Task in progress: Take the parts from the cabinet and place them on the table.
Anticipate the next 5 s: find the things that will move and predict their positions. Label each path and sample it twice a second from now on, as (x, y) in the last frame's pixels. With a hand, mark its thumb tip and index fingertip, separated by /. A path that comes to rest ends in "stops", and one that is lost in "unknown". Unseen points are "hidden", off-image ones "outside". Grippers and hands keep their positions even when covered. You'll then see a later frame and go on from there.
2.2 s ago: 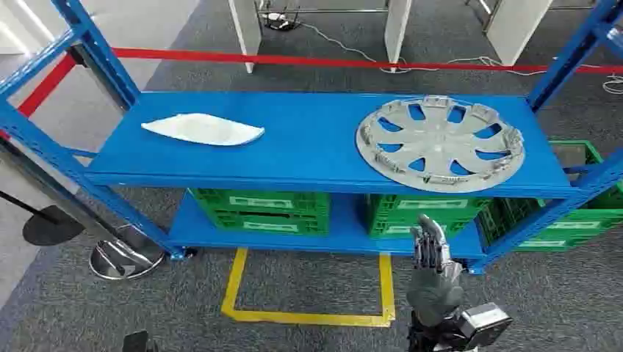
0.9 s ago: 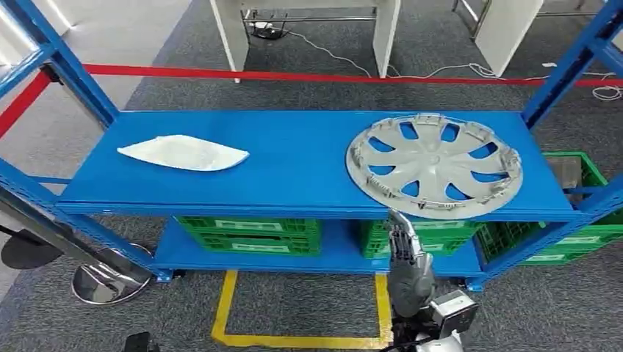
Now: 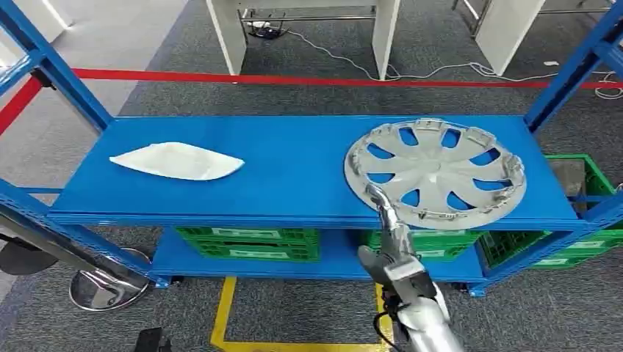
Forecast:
gray plastic hubcap: (435, 174) (455, 177) (439, 173) (455, 180) (441, 178) (441, 177) (446, 176) (463, 180) (446, 174) (464, 178) (451, 175)
right robot hand: (362, 250)/(369, 186) (342, 174)/(367, 120) (362, 183)/(370, 134) (386, 190)/(392, 149) (380, 210)/(387, 171) (383, 210)/(393, 180) (391, 201)/(404, 185) (397, 202)/(393, 155) (391, 199)/(393, 137) (414, 171)/(410, 124) (434, 188)/(428, 155)

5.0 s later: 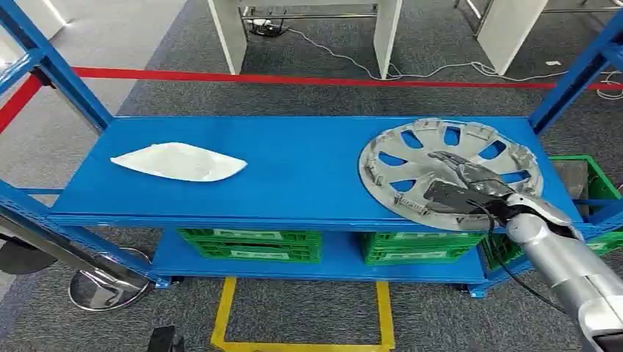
gray plastic hubcap: (451, 175) (457, 177) (459, 177) (460, 177) (457, 174) (461, 175) (468, 170) (471, 176) (464, 180) (447, 155) (460, 127)
right robot hand: (434, 188)/(428, 155) (444, 187)/(441, 155) (445, 189)/(445, 155) (427, 199)/(431, 159) (428, 210)/(428, 170) (434, 211)/(434, 174) (448, 209)/(449, 187) (447, 212)/(449, 197) (436, 217)/(438, 206) (418, 216)/(416, 212) (419, 214)/(419, 213)

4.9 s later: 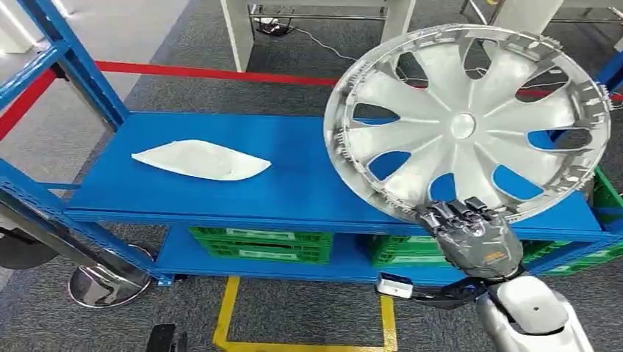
gray plastic hubcap: (466, 124) (435, 137) (412, 165) (392, 187) (383, 191) (385, 189) (379, 189) (376, 192) (385, 197) (405, 196) (408, 189)
right robot hand: (422, 210)/(421, 210) (407, 229)/(411, 224) (393, 248)/(400, 243) (376, 261)/(381, 254) (371, 262)/(376, 255) (369, 262)/(375, 255) (367, 264)/(371, 257) (367, 269)/(371, 263) (372, 272)/(379, 267) (375, 270)/(385, 263) (375, 263)/(386, 255)

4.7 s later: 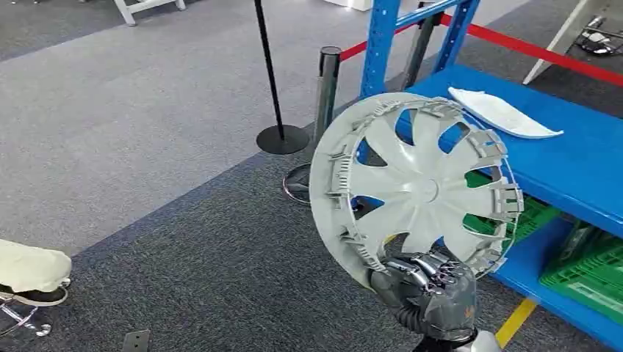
gray plastic hubcap: (415, 194) (403, 185) (400, 188) (397, 191) (389, 196) (388, 203) (394, 207) (398, 209) (396, 205) (376, 201) (373, 203)
right robot hand: (375, 268)/(386, 261) (375, 260)/(386, 251) (367, 263)/(377, 255) (360, 267)/(368, 259) (353, 270)/(360, 262) (356, 276)/(361, 269) (363, 282)/(366, 274) (375, 282)/(379, 275) (364, 279)/(368, 272) (353, 276)/(358, 269) (349, 275)/(353, 268)
human hand on the left: outside outside outside outside outside outside (135, 13)/(121, 22) (235, 2)/(224, 11) (295, 1)/(282, 5) (417, 9)/(400, 12) (500, 18)/(481, 21)
human hand on the right: outside (67, 181)/(63, 176) (118, 169)/(118, 164) (169, 157)/(172, 152) (222, 146)/(227, 141) (275, 142)/(281, 138) (330, 141)/(336, 139) (392, 145)/(398, 144) (445, 147)/(451, 147) (512, 190)/(520, 191) (568, 219)/(575, 220)

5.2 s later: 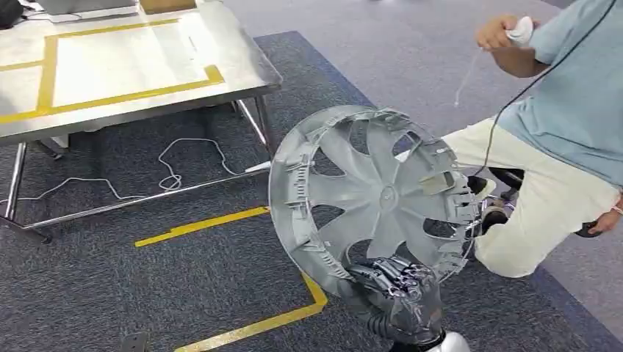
gray plastic hubcap: (372, 203) (371, 201) (370, 199) (378, 202) (391, 207) (399, 206) (407, 205) (408, 202) stops
right robot hand: (347, 275)/(351, 267) (345, 274)/(350, 265) (344, 272)/(349, 263) (351, 273)/(357, 265) (363, 276)/(371, 267) (371, 275)/(380, 266) (380, 273)/(389, 264) (384, 272)/(393, 262) (382, 273)/(390, 264) stops

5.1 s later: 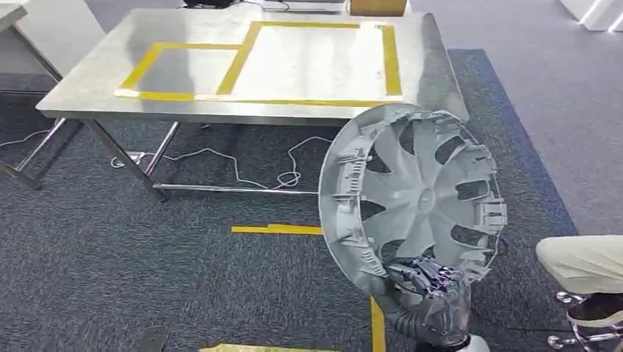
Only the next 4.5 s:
gray plastic hubcap: (412, 201) (411, 201) (402, 202) (381, 202) (347, 201) (300, 202) (275, 199) (334, 180) (394, 173) (413, 170)
right robot hand: (381, 274)/(389, 265) (381, 274)/(390, 265) (377, 274)/(385, 266) (358, 273)/(364, 264) (326, 268)/(331, 258) (293, 259)/(295, 249) (275, 247)/(275, 237) (318, 220)/(318, 211) (360, 204)/(361, 197) (376, 200)/(376, 193)

